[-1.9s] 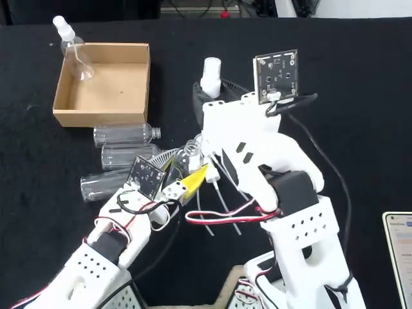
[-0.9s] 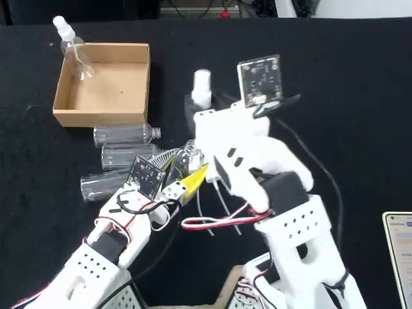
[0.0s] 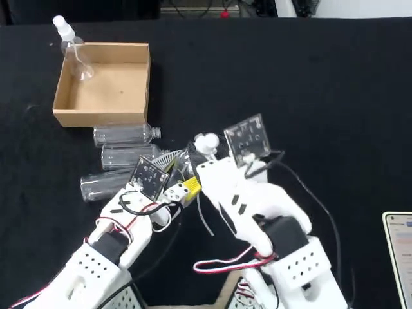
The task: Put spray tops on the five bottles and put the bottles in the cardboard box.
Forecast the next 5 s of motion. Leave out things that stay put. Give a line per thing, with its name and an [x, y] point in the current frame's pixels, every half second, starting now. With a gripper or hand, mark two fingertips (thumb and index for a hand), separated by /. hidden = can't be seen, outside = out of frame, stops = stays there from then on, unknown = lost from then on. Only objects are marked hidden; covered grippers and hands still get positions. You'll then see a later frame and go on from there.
clear plastic bottle: [187, 165] [185, 165] [184, 165] [178, 163] [178, 163] [178, 163] [171, 159] [132, 128] [110, 91] [106, 67] [108, 58]
white spray top: [206, 147] [200, 143] [195, 143] [188, 140] [188, 140] [188, 140] [178, 136] [131, 102] [105, 63] [102, 38] [103, 30]
left gripper: [184, 150]/[212, 167] [182, 149]/[210, 165] [181, 148]/[209, 164] [176, 145]/[204, 162] [176, 145]/[204, 162] [176, 145]/[204, 162] [166, 141]/[194, 155] [120, 112]/[154, 115] [95, 78]/[132, 76] [90, 58]/[125, 55] [93, 47]/[125, 44]
right gripper: [190, 142]/[210, 135] [185, 140]/[203, 133] [180, 144]/[197, 133] [185, 134]/[215, 126] [191, 121]/[197, 117] [194, 130]/[200, 126] [224, 132]/[230, 128] [219, 144]/[225, 141] [212, 152]/[219, 149] [212, 151]/[219, 148] [212, 149]/[218, 145]

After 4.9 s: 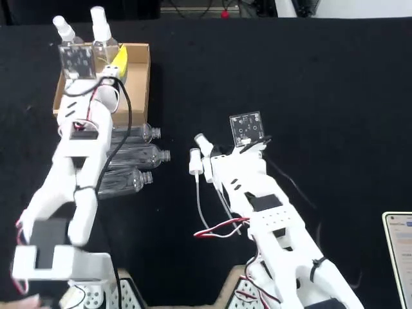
clear plastic bottle: [107, 59] [115, 54] [117, 56] [120, 55] [124, 53] [130, 53] [133, 57] stops
white spray top: [102, 30] [110, 30] [111, 33] [113, 33] [118, 30] [125, 29] [128, 34] stops
left gripper: [91, 49]/[124, 45] [102, 41]/[130, 39] [105, 45]/[132, 42] [108, 44]/[134, 40] [111, 41]/[138, 37] [116, 39]/[144, 37] [118, 42]/[148, 41] [118, 42]/[150, 42] [118, 46]/[158, 48] [109, 42]/[154, 40] [91, 60]/[145, 60]
human hand on the left: [50, 308]/[38, 299] [89, 306]/[75, 259] [107, 295]/[89, 249] [118, 283]/[104, 240] [124, 274]/[112, 233] [125, 274]/[110, 232] [126, 275]/[109, 235] [125, 274]/[109, 236] [114, 274]/[102, 236] [75, 301]/[73, 271] outside

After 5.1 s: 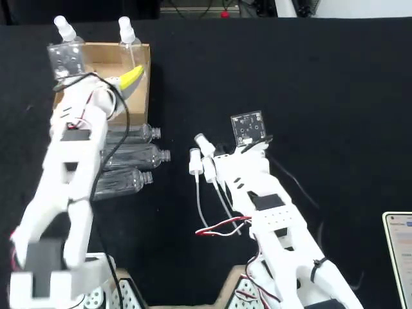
clear plastic bottle: [115, 184] [115, 184] [115, 184] [115, 184] [117, 184] [128, 211] [133, 230] [132, 225] [130, 220] [128, 224] [127, 225]
left gripper: [87, 65]/[144, 66] [97, 108]/[135, 126] [107, 152]/[126, 186] [111, 171]/[120, 206] [111, 173]/[117, 198] [118, 199]/[125, 225] [125, 218]/[131, 246] [131, 211]/[138, 237] [136, 203]/[145, 227] [138, 209]/[149, 237] [138, 210]/[146, 243]
right gripper: [215, 148]/[221, 145] [215, 148]/[221, 145] [215, 148]/[221, 145] [215, 148]/[221, 145] [215, 148]/[221, 145] [215, 148]/[221, 145] [226, 145]/[232, 142] [232, 144]/[238, 141] [238, 143]/[243, 140] stops

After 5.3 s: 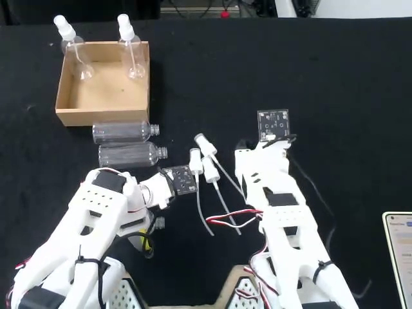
clear plastic bottle: [127, 226] [125, 214] [128, 191] [133, 177] [125, 197] [122, 219] [127, 225] [131, 227] [130, 225] [130, 216] [138, 194]
left gripper: [138, 211]/[144, 247] [135, 200]/[141, 225] [130, 173]/[147, 190] [124, 153]/[158, 156] [126, 170]/[154, 184] [128, 197]/[146, 219] [131, 206]/[143, 235] [134, 210]/[142, 242] [134, 208]/[147, 231] [135, 196]/[152, 219] [139, 168]/[169, 182]
right gripper: [238, 143]/[243, 140] [238, 143]/[243, 140] [238, 143]/[243, 140] [235, 142]/[242, 140] [227, 146]/[233, 144] [225, 147]/[231, 145] stops

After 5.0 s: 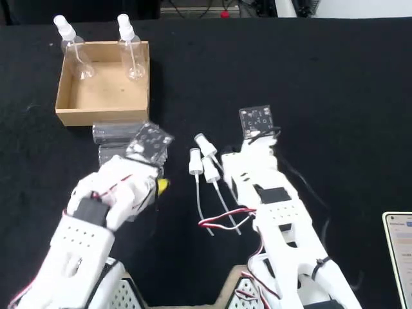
clear plastic bottle: [138, 194] [142, 183] [146, 173] [147, 169] [147, 169] [147, 169] [147, 169] [152, 165] [159, 160] [160, 157] [162, 154]
white spray top: [214, 180] [212, 180] [210, 180] [208, 180] [208, 180] [207, 180] [209, 179] [224, 152] [237, 113] [207, 86] [178, 60]
left gripper: [139, 168]/[169, 182] [138, 163]/[169, 175] [137, 158]/[170, 168] [137, 156]/[170, 165] [137, 156]/[170, 165] [137, 156]/[170, 165] [137, 156]/[170, 165] [142, 150]/[175, 160] [150, 141]/[183, 152] [151, 136]/[185, 149] [153, 131]/[187, 145]
right gripper: [223, 148]/[230, 145] [213, 158]/[225, 153] [203, 168]/[221, 161] [199, 172]/[217, 165] [198, 172]/[215, 166] [198, 172]/[213, 166] [198, 170]/[213, 165] [212, 148]/[229, 143] [224, 114]/[244, 110] [192, 86]/[216, 78] [161, 57]/[188, 47]

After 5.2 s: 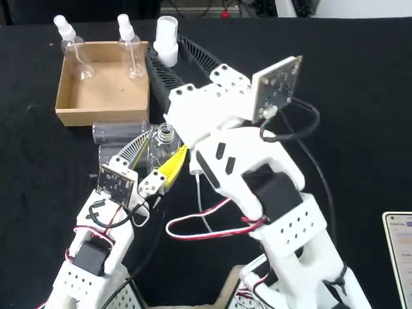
white spray top: [166, 50] [173, 78] [179, 106] [183, 130] [172, 134] [167, 137] [170, 137] [167, 138] [164, 139] stops
right gripper: [149, 46]/[176, 35] [156, 73]/[180, 62] [163, 100]/[183, 89] [167, 123]/[184, 111] [156, 129]/[172, 117] [150, 131]/[168, 116] [151, 128]/[173, 108] [164, 121]/[178, 110] [186, 113]/[193, 110] [210, 107]/[217, 103] [223, 104]/[230, 100]

